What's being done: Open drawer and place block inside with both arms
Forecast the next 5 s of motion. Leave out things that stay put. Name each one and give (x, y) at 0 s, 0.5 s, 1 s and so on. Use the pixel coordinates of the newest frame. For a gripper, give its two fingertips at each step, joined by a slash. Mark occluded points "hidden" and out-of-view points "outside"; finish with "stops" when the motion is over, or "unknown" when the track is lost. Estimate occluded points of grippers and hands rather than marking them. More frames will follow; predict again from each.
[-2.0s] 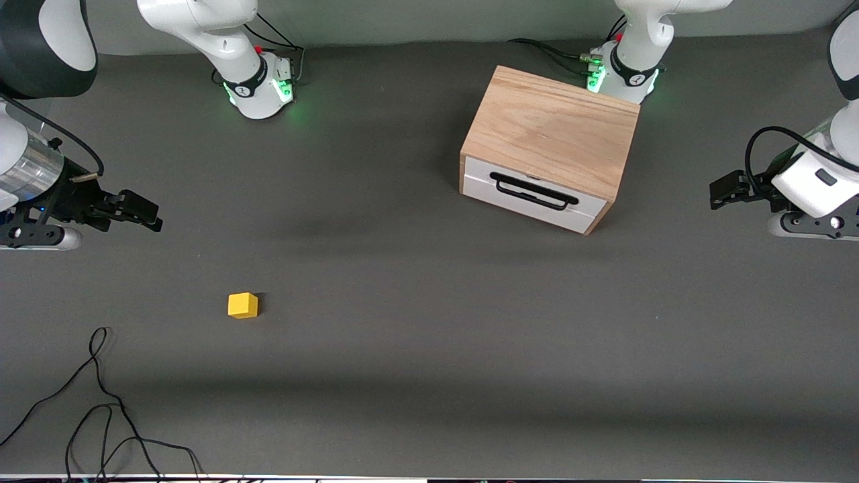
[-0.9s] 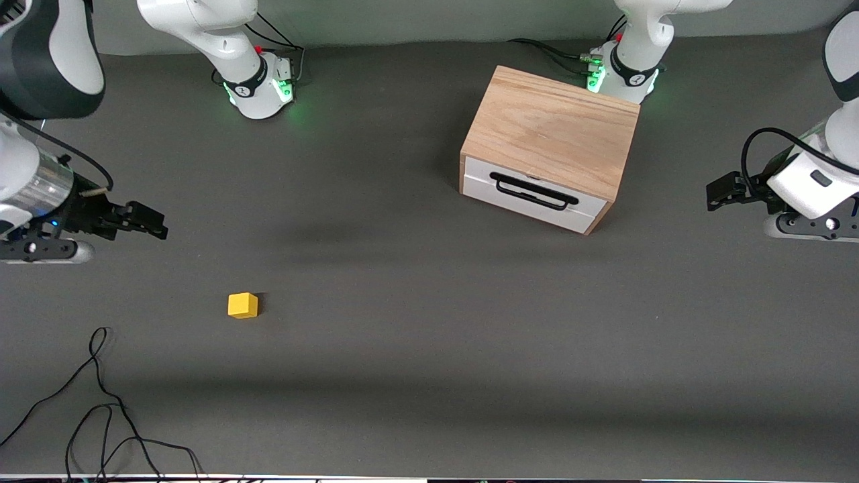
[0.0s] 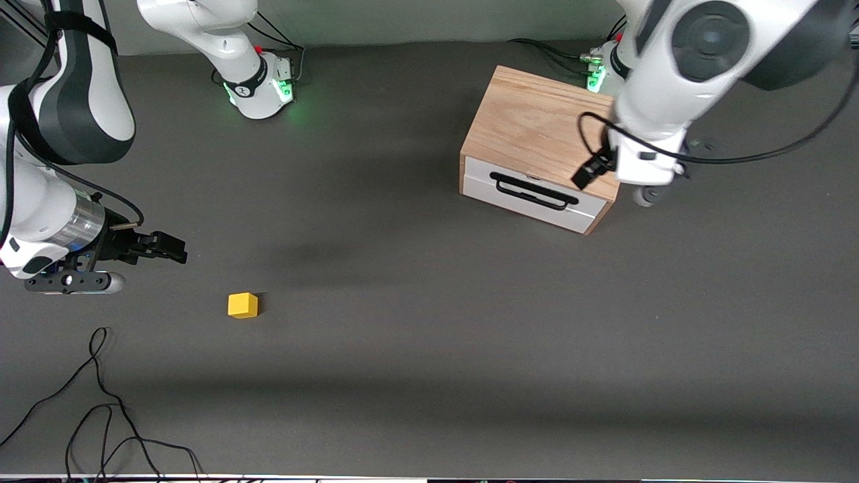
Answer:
white-fronted wooden drawer with black handle: (542, 164) (542, 164) (542, 164) (542, 164) (542, 164) (542, 164) (541, 167) (538, 174) (532, 189) (526, 205) (524, 210)
robot's left gripper: (584, 181)/(622, 150) (537, 171)/(561, 131) (527, 203)/(545, 163) (524, 226)/(541, 189) (525, 230)/(540, 194) (522, 232)/(537, 197) (521, 236)/(537, 201) (516, 248)/(531, 213) (508, 267)/(523, 231) (503, 284)/(517, 249) (491, 304)/(505, 268)
robot's right gripper: (138, 259)/(183, 259) (139, 260)/(184, 259) (139, 260)/(184, 260) (140, 264)/(185, 263) (158, 283)/(201, 281) (180, 298)/(220, 294) (197, 308)/(235, 305) (211, 310)/(246, 306) (220, 309)/(255, 305) stops

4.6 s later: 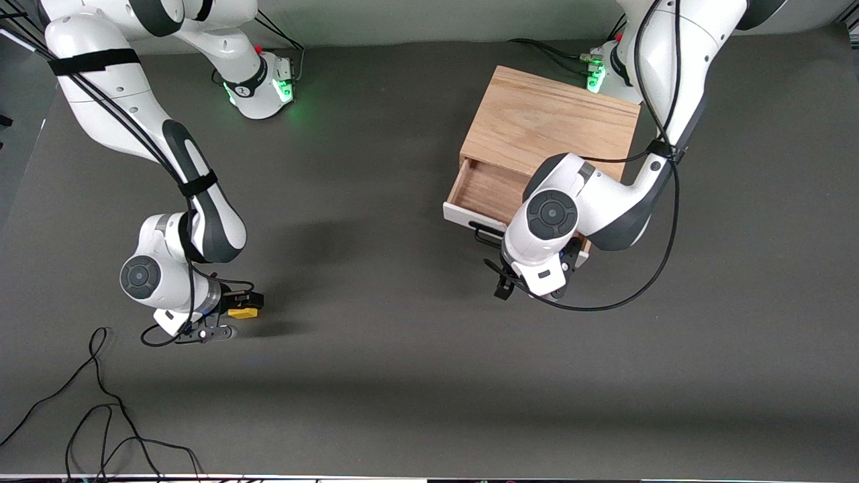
yellow cube block: (243, 306) (242, 307) (240, 308) (239, 309) (226, 298) (281, 262) (421, 211) (468, 205) (500, 205) (506, 204) (509, 203)
robot's left gripper: (501, 288)/(515, 252) (491, 306)/(505, 271) (531, 318)/(545, 279) (638, 265)/(669, 229) (694, 208)/(742, 191) (695, 192)/(748, 189) (711, 198)/(765, 195) (717, 200)/(772, 198) stops
robot's right gripper: (224, 309)/(258, 305) (226, 309)/(258, 305) (233, 309)/(253, 306) (231, 312)/(251, 309) (215, 303)/(238, 300) (265, 262)/(292, 263) (414, 210)/(440, 214) (474, 203)/(498, 208) (489, 207)/(510, 214) (499, 203)/(519, 210) (497, 201)/(522, 210)

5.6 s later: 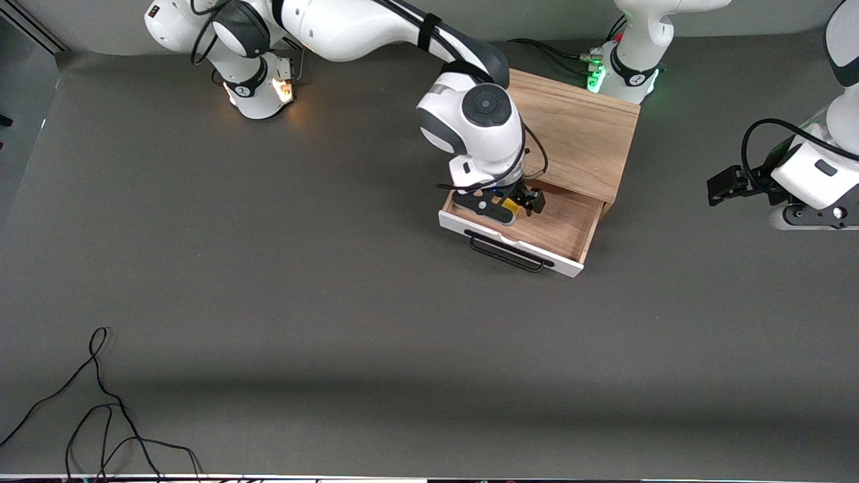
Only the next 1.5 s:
robot's right gripper: (493, 198)/(529, 212) (429, 210)/(472, 225) (237, 250)/(280, 261) (123, 243)/(167, 249)

